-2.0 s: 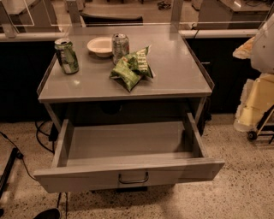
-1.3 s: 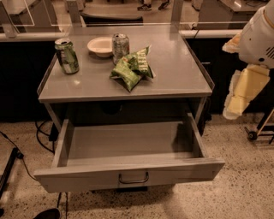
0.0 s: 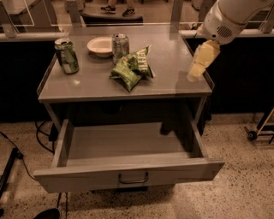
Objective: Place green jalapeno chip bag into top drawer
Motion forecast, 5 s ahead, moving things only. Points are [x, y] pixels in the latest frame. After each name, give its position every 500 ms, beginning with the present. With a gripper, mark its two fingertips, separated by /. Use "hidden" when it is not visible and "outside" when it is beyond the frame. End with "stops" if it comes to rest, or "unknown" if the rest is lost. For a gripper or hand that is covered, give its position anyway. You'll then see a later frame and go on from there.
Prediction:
robot gripper with yellow fingers: [191, 80]/[197, 32] [183, 78]/[190, 32] [178, 75]/[185, 33] [173, 72]/[181, 33] [169, 68]/[178, 33] [159, 72]/[170, 37] [152, 74]/[163, 41] [145, 73]/[156, 42] [140, 72]/[151, 43] [137, 74]/[148, 47] [137, 77]/[146, 51]

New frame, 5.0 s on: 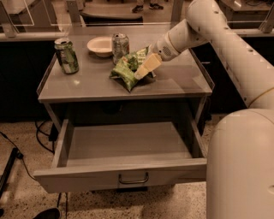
green jalapeno chip bag: [132, 68] [133, 68] [132, 67] [132, 67] [138, 70] [143, 74] [143, 77] [142, 88] [144, 102] [142, 124] [143, 127]
robot gripper with yellow fingers: [137, 77]/[146, 51] [136, 77]/[145, 55] [137, 73]/[142, 60] [140, 65]/[141, 62] [146, 65]/[147, 62] [150, 68]/[152, 65] [150, 71]/[152, 68] [151, 82]/[152, 79] [152, 97]/[154, 93] [149, 120]/[151, 117] [149, 124]/[151, 121]

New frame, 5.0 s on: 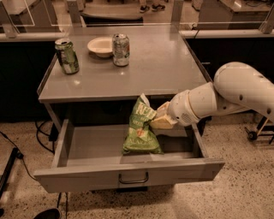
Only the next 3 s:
green jalapeno chip bag: [143, 127] [141, 132] [137, 136] [133, 140] [130, 142] stops
robot gripper with yellow fingers: [149, 124]/[151, 121] [147, 129]/[148, 126] [143, 133]/[144, 130] [139, 136]/[141, 133] [136, 139]/[138, 136] [136, 139]/[138, 136] [134, 142]/[139, 130]

